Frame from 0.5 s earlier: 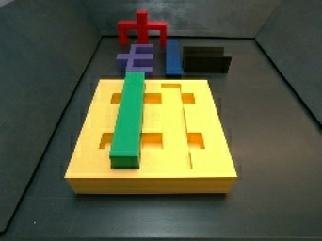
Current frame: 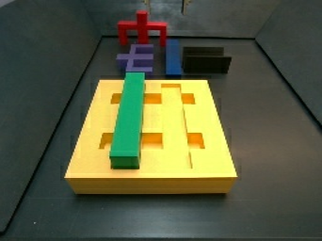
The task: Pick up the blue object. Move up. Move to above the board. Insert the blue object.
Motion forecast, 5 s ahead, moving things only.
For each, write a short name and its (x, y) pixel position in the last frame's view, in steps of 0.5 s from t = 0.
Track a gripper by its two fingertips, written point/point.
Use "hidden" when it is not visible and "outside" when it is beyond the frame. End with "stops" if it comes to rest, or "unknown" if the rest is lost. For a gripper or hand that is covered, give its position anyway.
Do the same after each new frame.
blue rectangular bar: (173, 60) (173, 60) (173, 60) (173, 60) (176, 60) (174, 60) (174, 58) (174, 50) (177, 14) hidden hidden
robot gripper: (149, 14)/(184, 15) (152, 29)/(186, 30) (155, 45)/(188, 45) (158, 61)/(190, 61) (167, 61)/(183, 61) (165, 62)/(182, 62) (165, 59)/(181, 59) (164, 48)/(181, 48) outside outside outside

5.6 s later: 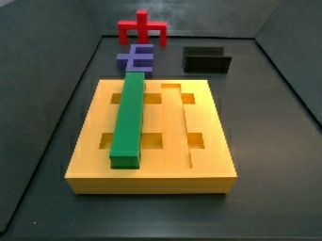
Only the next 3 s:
blue rectangular bar: hidden (145, 2) (167, 41) (189, 80) (186, 106) (180, 117) (176, 118)
robot gripper: outside outside outside (176, 82)/(207, 83) (169, 100)/(198, 100) (164, 110)/(191, 110) (161, 114)/(188, 113)

